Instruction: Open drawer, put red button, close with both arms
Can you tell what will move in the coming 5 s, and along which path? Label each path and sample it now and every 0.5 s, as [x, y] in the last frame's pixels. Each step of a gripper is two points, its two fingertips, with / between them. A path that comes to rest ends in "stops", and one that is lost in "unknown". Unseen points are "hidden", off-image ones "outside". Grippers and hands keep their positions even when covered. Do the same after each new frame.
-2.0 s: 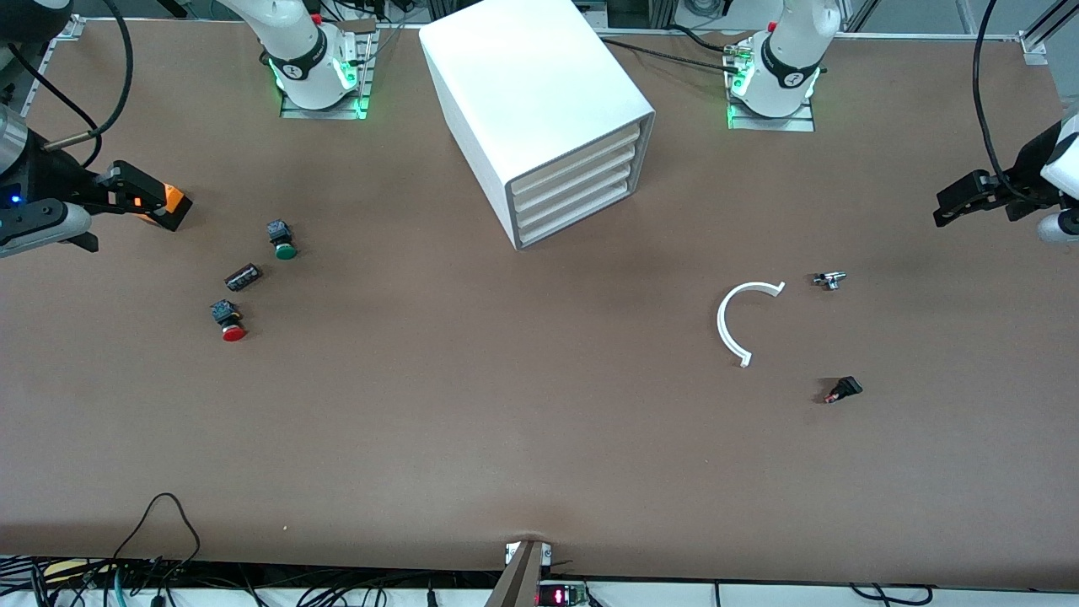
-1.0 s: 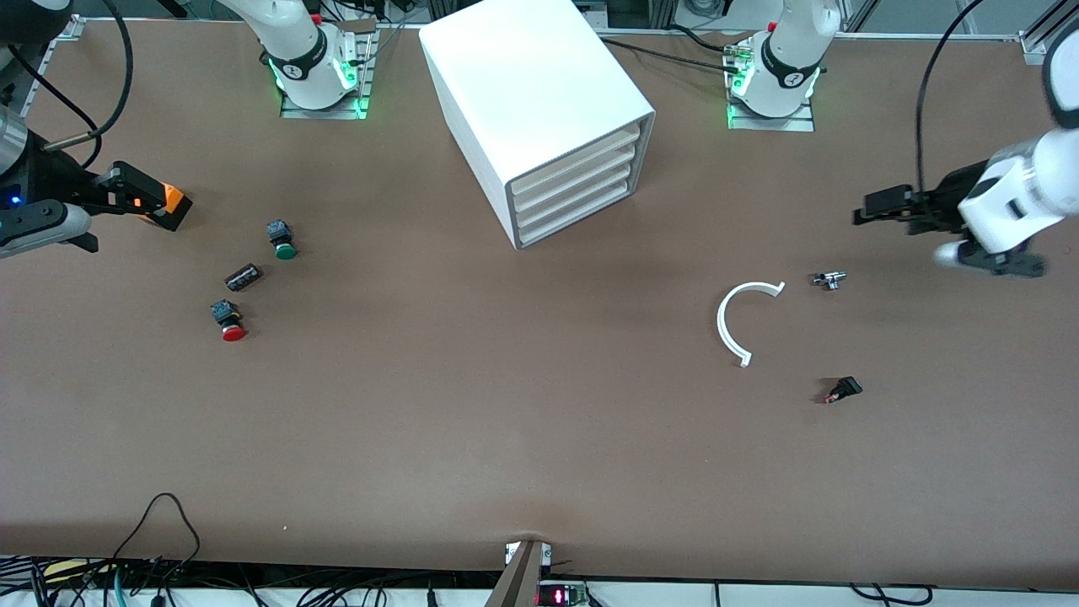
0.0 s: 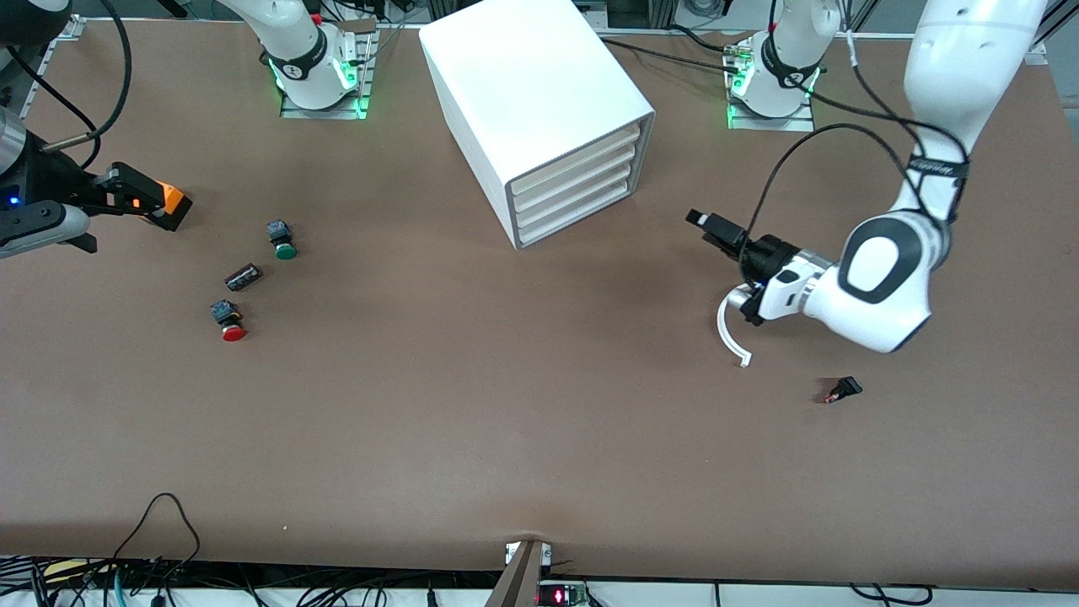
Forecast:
white drawer: [551, 142] [551, 142] [551, 142] [551, 142] [551, 142] [556, 148] [563, 160] [574, 176] [585, 193] [592, 204] [592, 204]
robot's left gripper: [689, 214]/[704, 233] [629, 198]/[631, 218] [575, 188]/[574, 204] [560, 180]/[561, 193] [551, 177]/[552, 183] [552, 179]/[552, 182] [559, 196]/[559, 199] [571, 220]/[572, 223] [585, 243]/[585, 246] [591, 241]/[597, 250] [672, 260]/[682, 270]
robot's right gripper: [97, 246]/[167, 225] [96, 246]/[165, 226] [95, 246]/[165, 226] [95, 246]/[165, 226] [93, 246]/[162, 226] [95, 247]/[165, 226] [133, 284]/[197, 265] [178, 307]/[231, 284] [181, 326]/[227, 304] [193, 332]/[236, 311] [207, 325]/[240, 308]

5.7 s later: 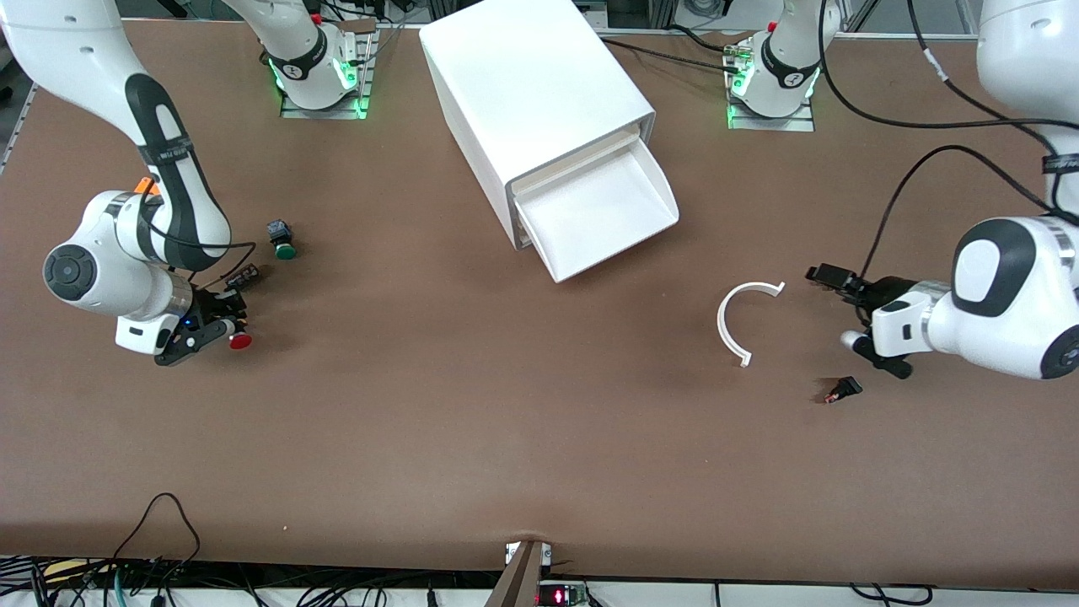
red push button: [236, 327] [343, 315] [458, 292] [559, 240] [588, 219] stops
robot's left gripper: [808, 273]/[842, 295] [872, 276]/[920, 300] [900, 253]/[959, 279] [916, 217]/[988, 226] [927, 215]/[999, 210] [925, 215]/[993, 202] [923, 219]/[990, 207] [931, 224]/[1000, 218] [936, 225]/[1006, 219] [861, 251]/[924, 245] [698, 288]/[749, 276]
robot's right gripper: [222, 324]/[240, 315] [282, 329]/[302, 320] [448, 281]/[470, 276] [566, 221]/[588, 219] [581, 209]/[603, 208] [575, 207]/[595, 208] [558, 216]/[605, 217] [417, 290]/[476, 283] [252, 297]/[313, 283] [147, 223]/[211, 203] [136, 221]/[202, 201]

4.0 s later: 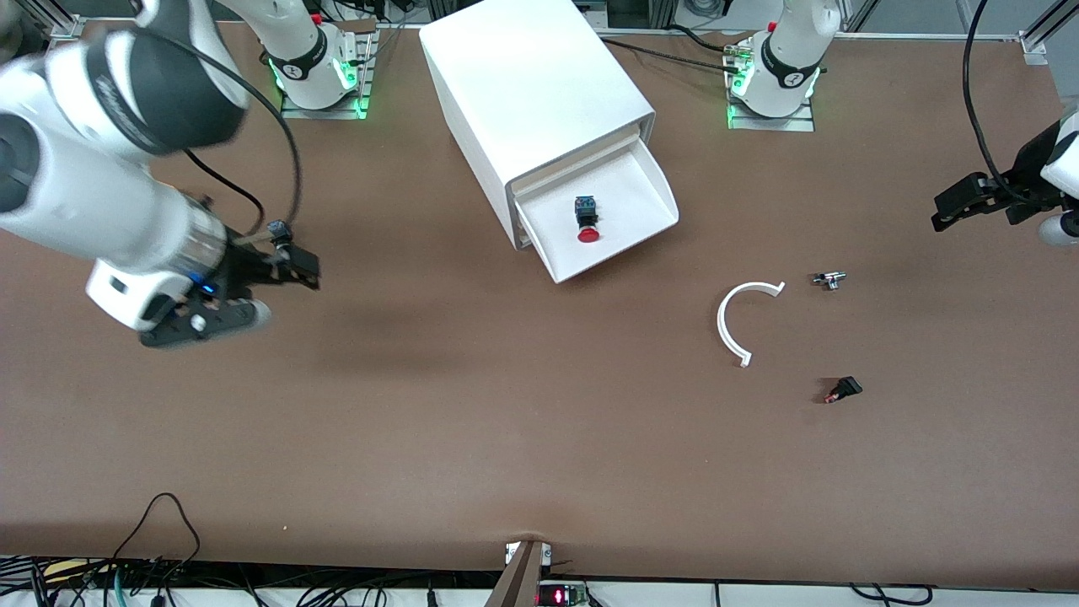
red push button: [587, 219] [587, 219] [587, 219] [587, 219] [583, 213] [571, 195] hidden hidden hidden hidden hidden
white drawer: [592, 204] [592, 204] [592, 204] [592, 204] [588, 198] [576, 180] [561, 157] [553, 144] stops
robot's left gripper: [936, 225]/[1006, 219] [858, 252]/[920, 246] [696, 289]/[747, 276] [635, 307]/[677, 285] [604, 284]/[643, 260] [570, 250]/[610, 230] [551, 228]/[593, 211] [540, 210]/[582, 195] [541, 215]/[584, 200] [579, 263]/[623, 246] [645, 283]/[693, 268]
robot's right gripper: [250, 296]/[312, 282] [146, 222]/[210, 202] [136, 221]/[202, 201] stops

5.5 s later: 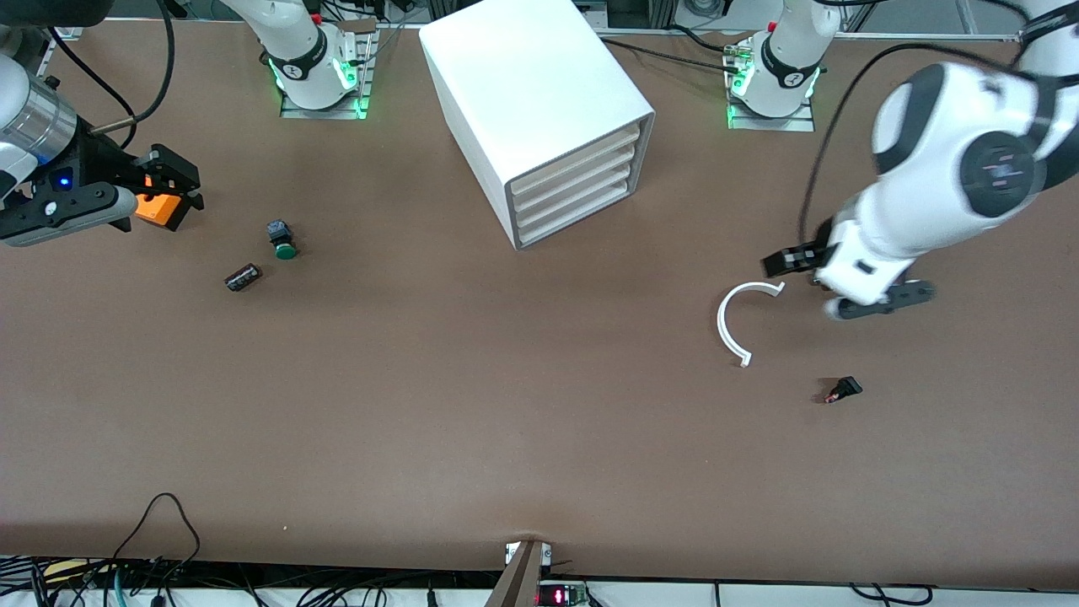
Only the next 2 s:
robot's left gripper: [772, 271]/[826, 259] [862, 250]/[921, 241] [910, 228]/[972, 222] [937, 214]/[1004, 206] [945, 207]/[1015, 200]

